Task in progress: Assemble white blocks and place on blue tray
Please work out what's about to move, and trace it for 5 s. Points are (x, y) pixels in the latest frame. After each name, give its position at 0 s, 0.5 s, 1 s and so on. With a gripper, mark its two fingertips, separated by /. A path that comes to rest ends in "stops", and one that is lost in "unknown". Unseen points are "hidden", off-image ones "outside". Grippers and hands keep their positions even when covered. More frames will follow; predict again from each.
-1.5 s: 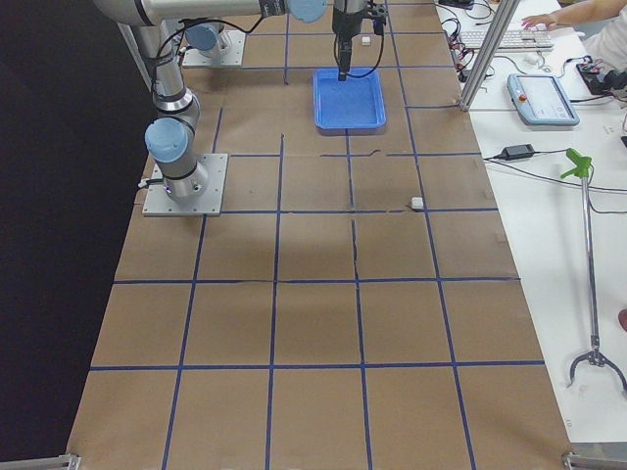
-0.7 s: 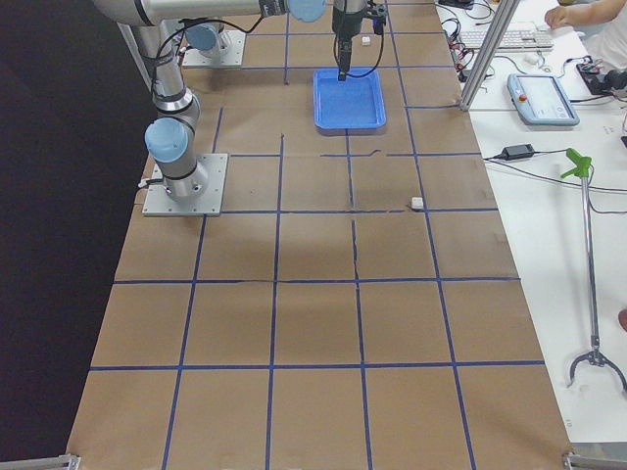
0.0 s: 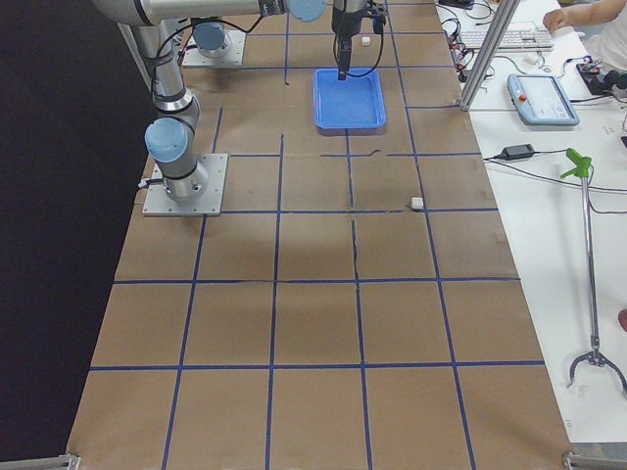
white block: (366, 41) hidden hidden hidden hidden hidden hidden (365, 52) (353, 71) (340, 91) (339, 95)
robot's left gripper: outside outside/(360, 6) (365, 24)/(367, 34) (363, 37)/(364, 47) (364, 36)/(365, 45) (366, 38)/(367, 42) (369, 35)/(368, 40) (368, 52)/(362, 55) (356, 78)/(347, 78) (343, 94)/(335, 93) (345, 93)/(337, 92)
robot's right gripper: (342, 61)/(342, 80) (341, 62)/(341, 81) (339, 61)/(343, 80) (341, 67)/(356, 84) (346, 86)/(371, 99) (362, 111)/(392, 116) (390, 142)/(422, 144) (396, 173)/(426, 175) (399, 191)/(427, 190) (402, 198)/(429, 196) (399, 202)/(425, 201)

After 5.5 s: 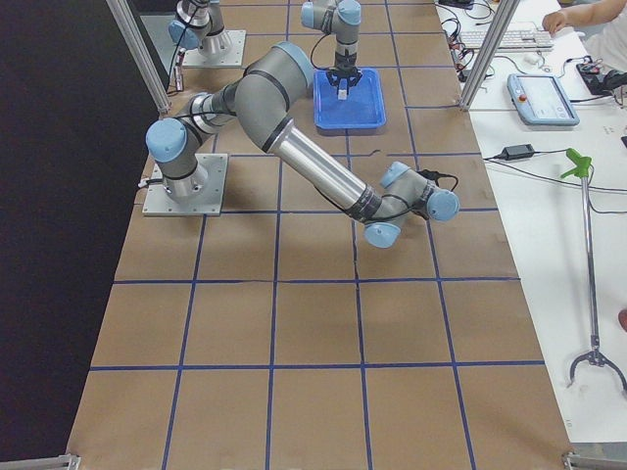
robot's left gripper: (347, 94)/(339, 94) (350, 95)/(338, 95) (356, 76)/(334, 76) (341, 27)/(317, 27) outside outside outside outside stops
robot's right gripper: (402, 202)/(421, 201) (407, 201)/(418, 200) (410, 184)/(420, 183) (397, 147)/(407, 146) (376, 114)/(386, 113) (359, 103)/(369, 102) (342, 99)/(351, 99) (337, 103)/(345, 102) stops

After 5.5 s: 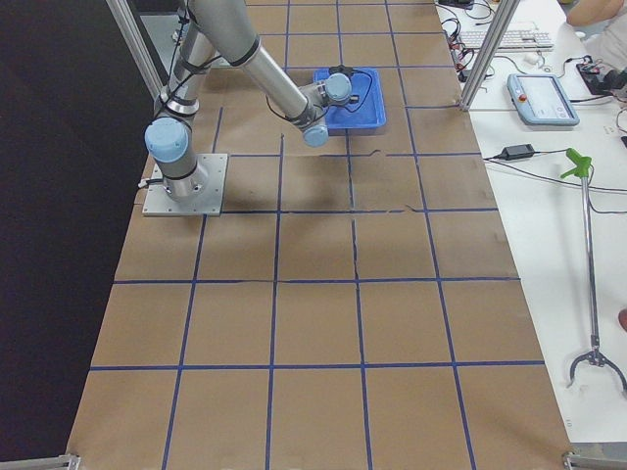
robot's right gripper: (337, 102)/(345, 102) (337, 103)/(345, 103) (337, 103)/(345, 103) (337, 103)/(345, 103) (337, 103)/(346, 103) (338, 102)/(346, 102) (338, 102)/(346, 102) (337, 102)/(346, 102) (336, 101)/(348, 102) (337, 97)/(359, 98) (344, 93)/(366, 95)

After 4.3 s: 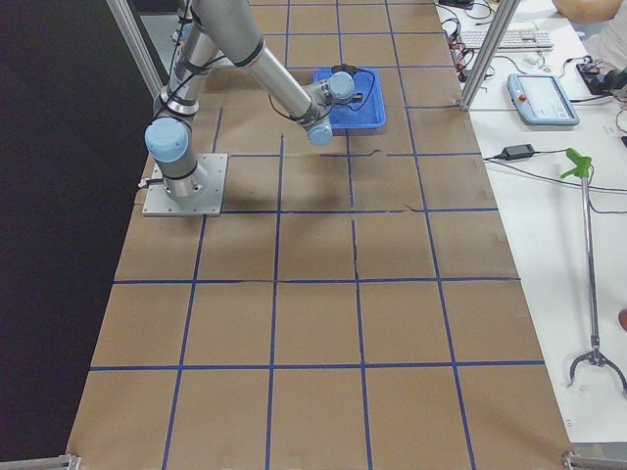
robot's right gripper: (335, 100)/(352, 101) (343, 94)/(365, 96) (342, 93)/(364, 98) (337, 95)/(358, 105) (336, 98)/(351, 112) (328, 89)/(337, 106) (327, 75)/(333, 92) (331, 69)/(336, 87) stops

